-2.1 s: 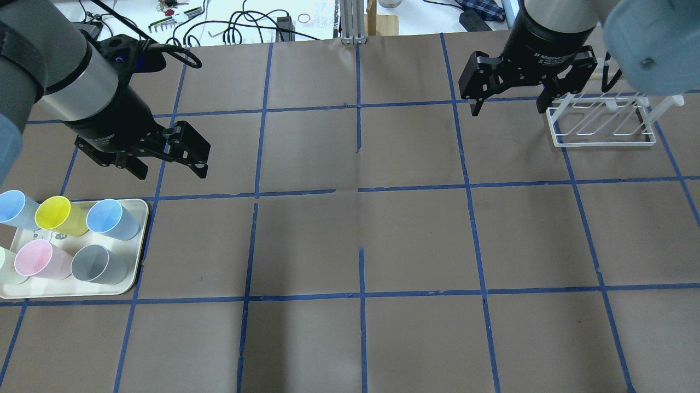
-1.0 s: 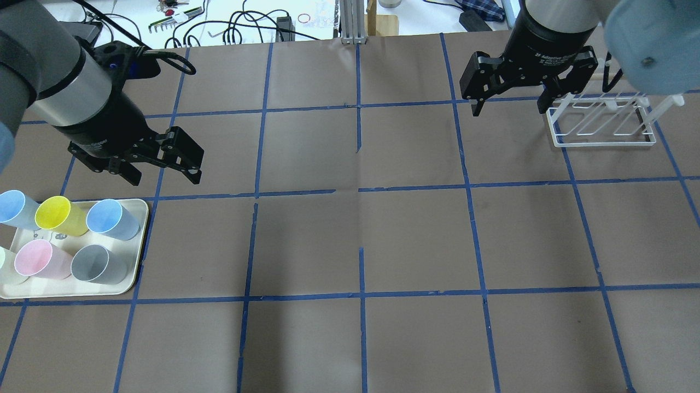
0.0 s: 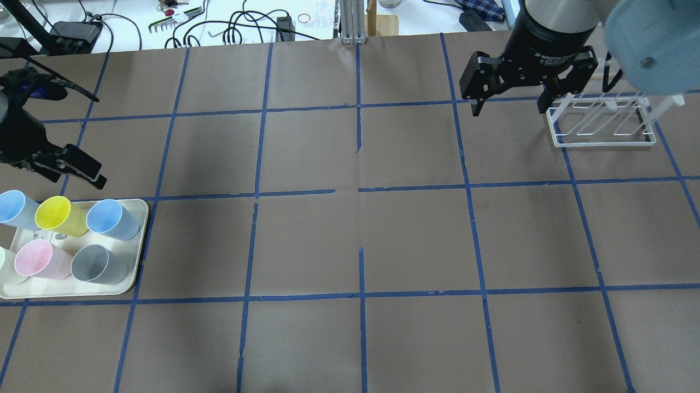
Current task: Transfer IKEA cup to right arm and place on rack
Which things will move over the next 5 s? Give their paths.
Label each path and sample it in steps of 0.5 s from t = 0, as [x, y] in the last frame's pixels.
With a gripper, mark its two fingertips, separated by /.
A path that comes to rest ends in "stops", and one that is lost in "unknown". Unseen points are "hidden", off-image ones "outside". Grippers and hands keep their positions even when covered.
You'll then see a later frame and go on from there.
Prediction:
light blue cup: [113, 219] [113, 219] [113, 219] [113, 219] [113, 219] [113, 216] [116, 201] [142, 174] [238, 151] [332, 108] [367, 94]
robot's left gripper: [60, 178]/[103, 184] [56, 190]/[91, 205] [70, 197]/[99, 212] [82, 199]/[103, 212] [89, 204]/[108, 215] [99, 209]/[107, 214] [100, 196]/[101, 196] [125, 173]/[126, 173] [219, 165]/[220, 164] [316, 131]/[316, 129] [352, 120]/[352, 118]
robot's right gripper: [477, 111]/[537, 109] [477, 111]/[537, 109] [477, 111]/[538, 109] [477, 111]/[538, 109] [477, 111]/[538, 109] [477, 111]/[538, 109] [478, 110]/[538, 108] [510, 105]/[571, 104] [578, 97]/[640, 97] [651, 120]/outside [692, 133]/outside

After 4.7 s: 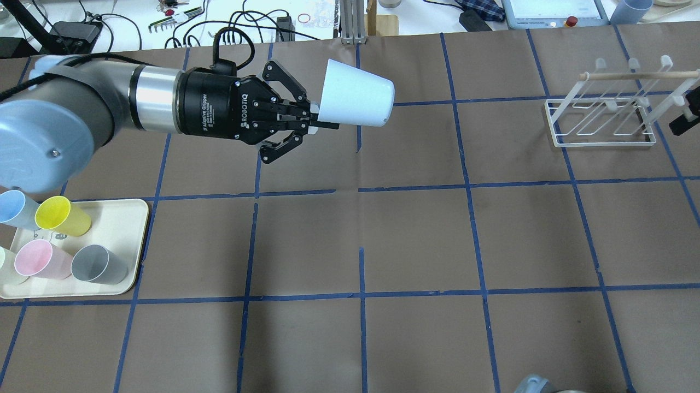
light blue cup: [357, 95] [374, 93] [382, 89] stops
robot's left gripper: [340, 122]/[340, 120] [364, 125]/[364, 123] [372, 119]/[372, 117] stops
robot's right gripper: [674, 130]/outside [676, 133]/[695, 164] [627, 98]/[624, 147] [553, 53]/[548, 113] [485, 31]/[484, 96] [453, 0]/[448, 72] [431, 23]/[431, 92] [406, 42]/[410, 110] [393, 53]/[400, 119] [390, 56]/[397, 122] [385, 66]/[391, 114]

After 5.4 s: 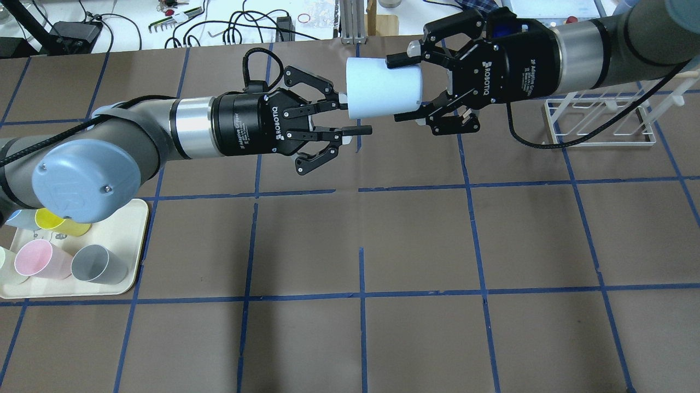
light blue cup: [384, 87] [398, 93] [441, 120] [504, 133] [575, 119] [608, 104] [623, 97] [614, 101] [604, 115] stops
robot's left gripper: [373, 120]/[373, 112] [356, 140]/[351, 82] [317, 156]/[322, 101] [252, 177]/[281, 142] [165, 171]/[213, 156] [130, 177]/[187, 173] [143, 184]/[200, 184] [146, 184]/[202, 184] [145, 187]/[201, 188] stops
robot's right gripper: [385, 65]/[392, 112] [395, 68]/[402, 114] [437, 100]/[450, 134] [498, 133]/[521, 146] [568, 112]/[600, 109] [608, 94]/[643, 84] [616, 96]/[650, 86] [605, 101]/[638, 92] [594, 103]/[634, 92] [590, 89]/[636, 77] [545, 82]/[599, 75]

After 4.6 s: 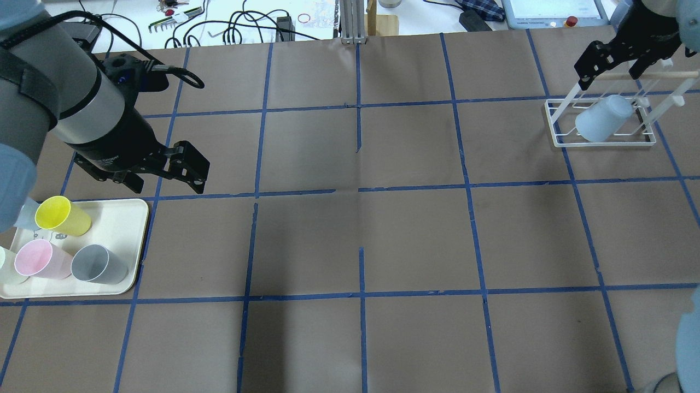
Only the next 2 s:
robot's right gripper: [584, 86]/[632, 76] [532, 83]/[587, 76] [490, 96]/[553, 93] [466, 105]/[528, 104] [467, 114]/[530, 113]

